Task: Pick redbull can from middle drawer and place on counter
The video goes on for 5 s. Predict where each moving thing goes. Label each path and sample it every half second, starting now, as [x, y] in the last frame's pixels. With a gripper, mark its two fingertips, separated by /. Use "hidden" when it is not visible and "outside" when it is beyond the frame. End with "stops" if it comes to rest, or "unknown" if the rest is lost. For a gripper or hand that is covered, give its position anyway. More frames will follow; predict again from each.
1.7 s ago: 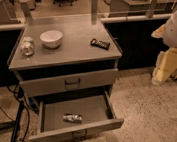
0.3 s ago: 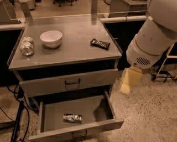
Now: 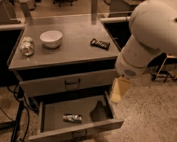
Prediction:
robot gripper with yellow fingers: [114, 103]/[119, 73] [109, 112]/[113, 84] [98, 119]/[103, 94] [89, 124]/[93, 102] [86, 126]/[90, 104] [80, 128]/[84, 108] [77, 129]/[82, 109] [75, 128]/[81, 109] [72, 126]/[79, 109] [67, 126]/[74, 109] [65, 126]/[73, 110]

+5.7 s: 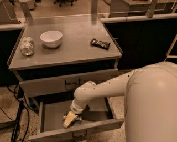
robot gripper with yellow fingers: [65, 127]/[73, 111] [67, 126]/[75, 110] [69, 124]/[77, 108] [67, 124]/[75, 109] [62, 126]/[70, 110] [63, 126]/[71, 111] [65, 126]/[72, 111] [65, 127]/[72, 112] [64, 127]/[72, 113] [65, 127]/[72, 113] [68, 125]/[72, 114]

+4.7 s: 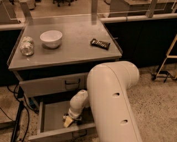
silver Red Bull can: [72, 118] [73, 118] [73, 118] [73, 118] [74, 118] [76, 116] [80, 110] [82, 108] [88, 105] [91, 104] [94, 102]
robot gripper with yellow fingers: [65, 127]/[72, 113] [69, 123]/[73, 114] [69, 123]/[73, 114] [69, 123]/[73, 115] [70, 122]/[75, 114] [72, 120]/[77, 112] [76, 114]/[82, 107] [78, 112]/[84, 105] [83, 107]/[90, 101] [85, 107]/[93, 101] [88, 104]/[96, 98]

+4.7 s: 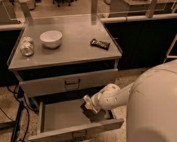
silver Red Bull can: [92, 104] [95, 101] [97, 99] [98, 97] [100, 90] [101, 89] [103, 82] [104, 76] [104, 75] [107, 68] [106, 63]
robot gripper with yellow fingers: [85, 106]/[94, 100] [89, 103]/[98, 97] [91, 101]/[100, 95] [92, 98]/[101, 93] [94, 92]/[104, 85] [95, 90]/[105, 84] [97, 84]/[107, 77] [98, 78]/[108, 70] [97, 77]/[108, 69] [100, 71]/[110, 62] [99, 66]/[110, 57]

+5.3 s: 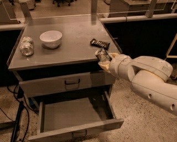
silver Red Bull can: [106, 60] [105, 51] [104, 41] [105, 39] [106, 37] [104, 35] [99, 34] [97, 36] [92, 36] [85, 36] [79, 35]
robot gripper with yellow fingers: [99, 64]/[110, 54] [98, 54]/[109, 45] [97, 44]/[109, 36] [98, 42]/[110, 34] [99, 39]/[111, 31] [98, 37]/[110, 30] [92, 36]/[105, 29] [90, 37]/[103, 31] [85, 37]/[97, 32] [79, 37]/[91, 32] [72, 36]/[84, 32]

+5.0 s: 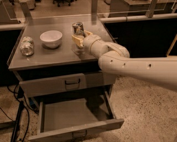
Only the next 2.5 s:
silver Red Bull can: [79, 35] [77, 37] [76, 38] stops
robot gripper with yellow fingers: [72, 36]/[84, 32] [71, 37]/[82, 33] [69, 39]/[81, 35] [68, 39]/[80, 37] stops

